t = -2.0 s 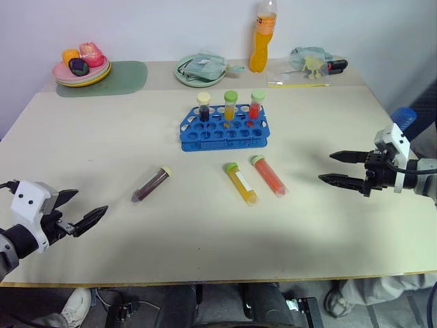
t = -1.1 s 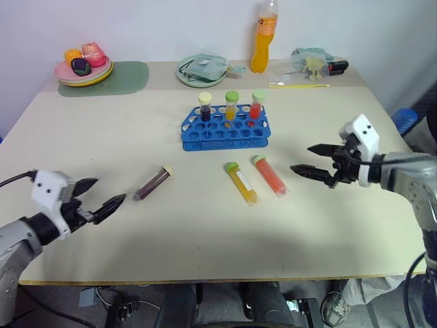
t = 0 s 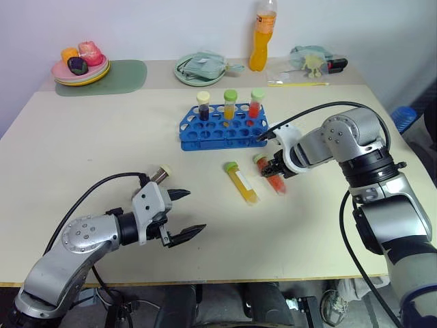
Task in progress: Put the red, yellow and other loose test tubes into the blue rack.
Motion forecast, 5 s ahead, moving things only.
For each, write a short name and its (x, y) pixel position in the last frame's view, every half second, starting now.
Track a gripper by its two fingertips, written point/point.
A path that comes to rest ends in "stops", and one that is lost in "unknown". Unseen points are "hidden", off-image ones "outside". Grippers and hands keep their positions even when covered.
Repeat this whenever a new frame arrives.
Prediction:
red test tube with green cap: (270, 174) (250, 122) (252, 119) (254, 116) (257, 119) (256, 125) (251, 124) stops
left gripper: (191, 193)/(207, 224) (175, 184)/(196, 210) (178, 177)/(200, 203) (181, 170)/(203, 195) (181, 169)/(204, 193) (172, 176)/(193, 200) (165, 189)/(181, 217) (167, 196)/(182, 225) (168, 197)/(184, 226) (171, 186)/(189, 214) (175, 188)/(192, 216)
right gripper: (262, 173)/(272, 168) (240, 121)/(256, 113) (244, 115)/(259, 110) (247, 110)/(262, 106) (251, 106)/(271, 101) (256, 123)/(283, 111) (244, 167)/(262, 152) (235, 178)/(248, 166) (232, 176)/(240, 169) (228, 168)/(236, 164) (229, 181)/(244, 171)

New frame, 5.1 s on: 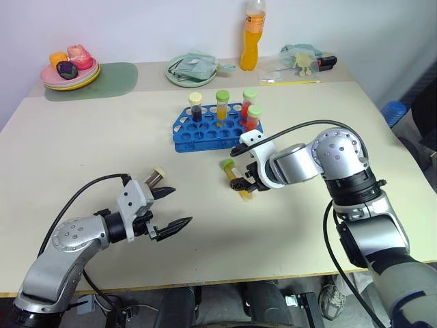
yellow test tube with green cap: (238, 180) (237, 168) (223, 116) (222, 103) (223, 110) (224, 116) (224, 118) (224, 122) (224, 126) (224, 126) (228, 126)
dark test tube with cream cap: (146, 186) (147, 185) (147, 185) (147, 185) (147, 185) (147, 185) (147, 185) (146, 186) (145, 187) (145, 176) (148, 162)
left gripper: (176, 189)/(193, 217) (175, 192)/(192, 220) (170, 186)/(189, 213) (167, 166)/(191, 187) (167, 163)/(191, 184) (167, 162)/(192, 183) (166, 164)/(190, 183) (160, 168)/(175, 180) (154, 173)/(161, 178) (149, 164)/(160, 170) (147, 154)/(158, 160)
right gripper: (230, 184)/(246, 174) (233, 168)/(242, 162) (218, 119)/(230, 113) (215, 104)/(228, 101) (217, 111)/(230, 108) (219, 117)/(231, 114) (220, 127)/(232, 121) (227, 162)/(234, 141) (234, 196)/(237, 162) (236, 204)/(236, 170) (232, 194)/(236, 161)

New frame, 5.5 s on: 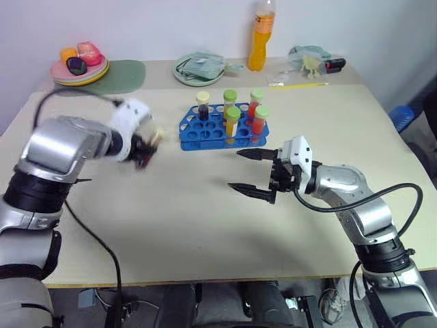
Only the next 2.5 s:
dark test tube with cream cap: (150, 148) (171, 113) (193, 116) (211, 119) (210, 122) (205, 128)
left gripper: (145, 143)/(156, 150) (167, 109)/(178, 113) (188, 112)/(199, 115) (204, 114)/(217, 117) (194, 118)/(210, 123) (132, 138)/(162, 150)
right gripper: (227, 184)/(236, 152) (232, 171)/(246, 146) (237, 162)/(255, 141) (242, 154)/(262, 138) (245, 156)/(264, 139) (272, 172)/(286, 148)

